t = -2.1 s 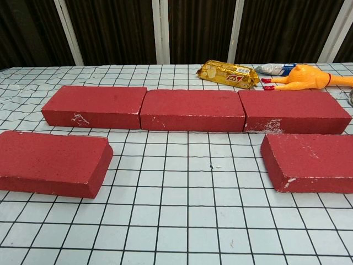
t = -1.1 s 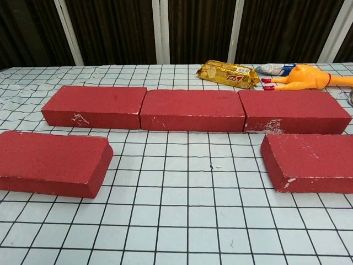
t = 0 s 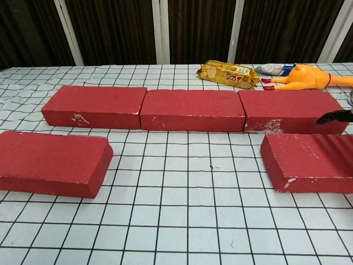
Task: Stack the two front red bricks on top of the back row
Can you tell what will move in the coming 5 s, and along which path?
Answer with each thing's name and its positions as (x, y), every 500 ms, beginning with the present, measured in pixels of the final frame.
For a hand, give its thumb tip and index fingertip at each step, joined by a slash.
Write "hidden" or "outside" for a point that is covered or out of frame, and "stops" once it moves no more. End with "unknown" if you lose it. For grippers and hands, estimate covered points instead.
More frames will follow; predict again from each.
red brick: (329, 163) (329, 163) (329, 162) (330, 162) (333, 158) (342, 115) (317, 82) (276, 82) (254, 86) (248, 86) (250, 87)
right robot hand: (352, 176)/(318, 122) (352, 183)/(314, 130) (350, 179)/(314, 128) (351, 178)/(317, 129) (352, 173)/(322, 128) (352, 130)/(335, 86) (336, 94)/(314, 51) (280, 91)/(268, 55) (257, 94)/(244, 61) (251, 93)/(238, 62) (252, 93)/(240, 65)

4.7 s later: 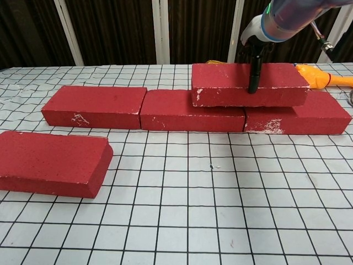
red brick: (249, 85) (250, 88) (252, 91) (252, 93) (250, 94) stops
right robot hand: (252, 92)/(238, 62) (253, 95)/(241, 67) (254, 98)/(243, 70) (254, 100)/(243, 72) (252, 102)/(241, 73) (252, 100)/(242, 72) (250, 100)/(241, 71) (248, 98)/(238, 67) (260, 82)/(248, 46) outside outside

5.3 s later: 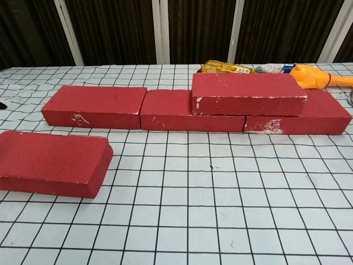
red brick: (44, 164) (44, 164) (44, 164) (44, 164) (44, 164) (44, 160) (55, 145) (66, 97) (89, 77) (107, 80) (122, 84)
left robot hand: (0, 163)/(6, 107) (1, 171)/(54, 113) (12, 176)/(63, 122) (15, 180)/(63, 129) (16, 181)/(63, 132) (17, 178)/(61, 133) (29, 163)/(70, 116) (47, 110)/(78, 71) (74, 88)/(98, 54) (93, 90)/(114, 57) (109, 95)/(129, 63)

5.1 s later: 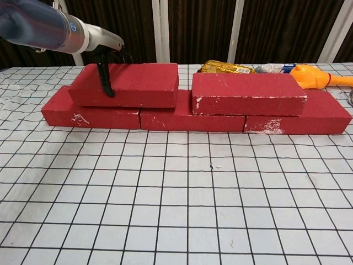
red brick: (125, 86) (131, 87) (136, 89) (140, 91) stops
left robot hand: (112, 96)/(132, 64) (118, 97)/(137, 66) (123, 99)/(141, 68) (128, 101)/(146, 70) (129, 101)/(147, 70) (129, 101)/(146, 69) (128, 102)/(144, 70) (129, 101)/(145, 70) (130, 101)/(146, 70) (129, 102)/(145, 70) (132, 101)/(148, 68)

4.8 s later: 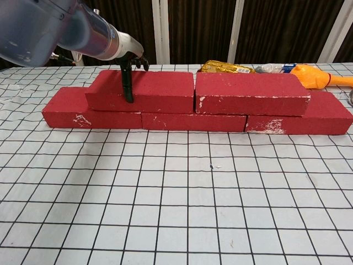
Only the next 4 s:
left robot hand: (131, 102)/(147, 70) (133, 100)/(149, 66) (95, 76)/(119, 38) (46, 103)/(73, 70) (48, 117)/(75, 84) (58, 123)/(85, 88) (64, 124)/(90, 88) (63, 122)/(89, 86) (57, 119)/(86, 82)

